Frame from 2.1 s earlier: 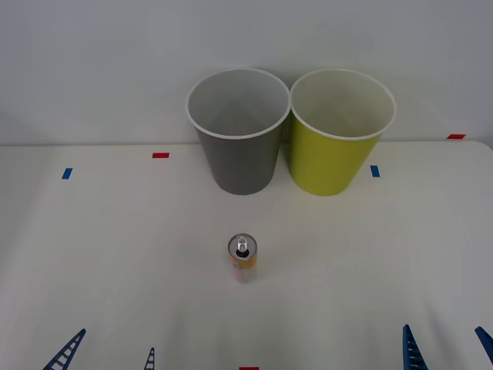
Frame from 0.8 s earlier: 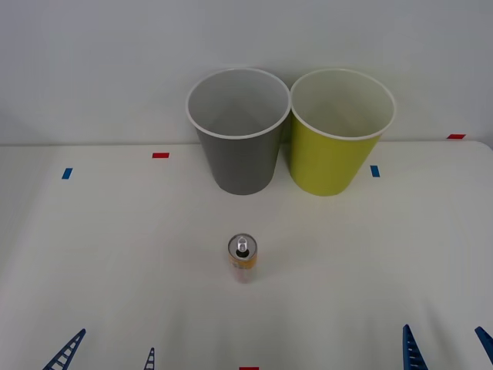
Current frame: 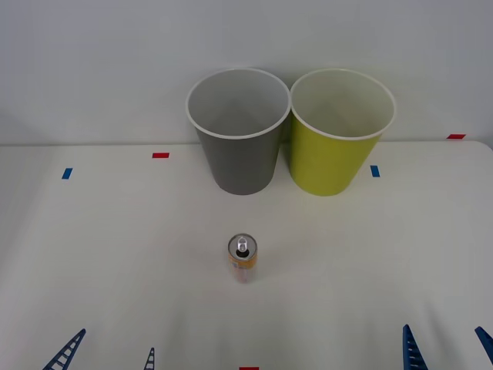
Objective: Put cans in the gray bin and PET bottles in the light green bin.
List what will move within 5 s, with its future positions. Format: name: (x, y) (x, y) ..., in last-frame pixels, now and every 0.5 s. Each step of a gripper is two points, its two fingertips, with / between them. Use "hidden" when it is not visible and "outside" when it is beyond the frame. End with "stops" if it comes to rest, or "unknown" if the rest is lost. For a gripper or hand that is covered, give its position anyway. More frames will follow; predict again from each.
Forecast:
robot's left gripper: (149, 351)/(86, 334) (149, 351)/(86, 334) (149, 351)/(86, 334) (149, 351)/(86, 334) (149, 351)/(86, 334) (150, 360)/(88, 342) (152, 350)/(93, 323) (180, 331)/(131, 297) (207, 318)/(162, 280) (232, 309)/(190, 268) (245, 296)/(206, 256)

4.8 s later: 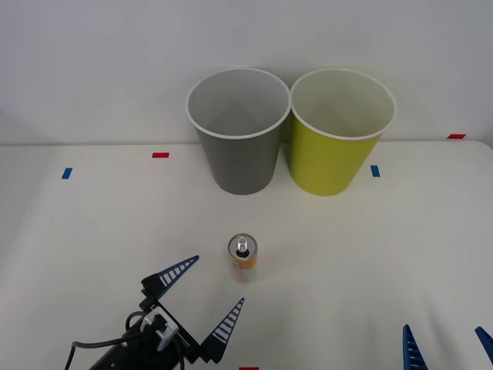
orange and white drink can: (243, 258) (243, 258) (243, 258) (244, 259) (245, 260) (247, 261) (241, 242) (232, 214) (202, 177) (179, 120) (207, 70)
robot's left gripper: (240, 300)/(199, 260) (254, 281)/(215, 243) (268, 270)/(229, 232) (276, 269)/(237, 233) (271, 258)/(248, 238) (260, 249)/(259, 248) (259, 236)/(257, 235) (242, 201)/(241, 200) (212, 162)/(210, 161) (193, 103)/(192, 102) (225, 52)/(223, 51)

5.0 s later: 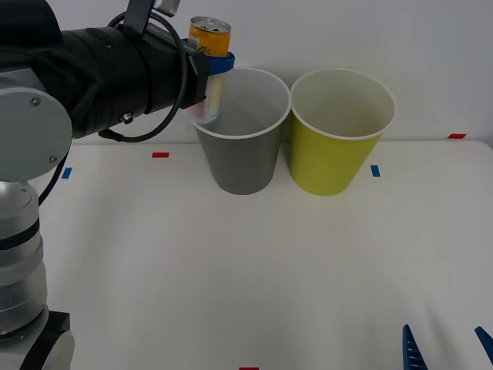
orange and white drink can: (207, 70) (252, 56) (249, 52) (243, 52) (236, 128) hidden hidden hidden hidden hidden hidden
robot's left gripper: (225, 52)/(223, 51) (269, 38)/(267, 38) (260, 36)/(259, 35) (253, 37)/(252, 36) (265, 41)/(223, 22) (229, 76)/(175, 44) (202, 152)/(149, 121) (197, 210)/(148, 182) (188, 234)/(137, 210) (189, 241)/(137, 221) (175, 281)/(119, 262)

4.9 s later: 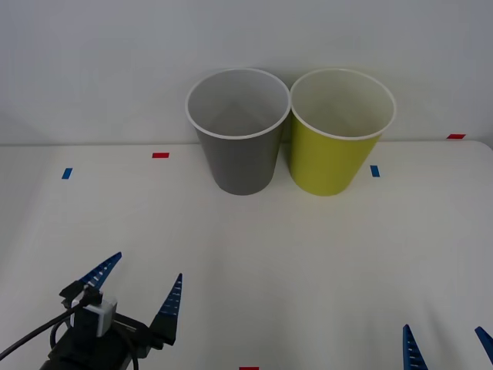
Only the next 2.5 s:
robot's left gripper: (177, 278)/(121, 258) (167, 308)/(107, 290) (162, 320)/(99, 303) stops

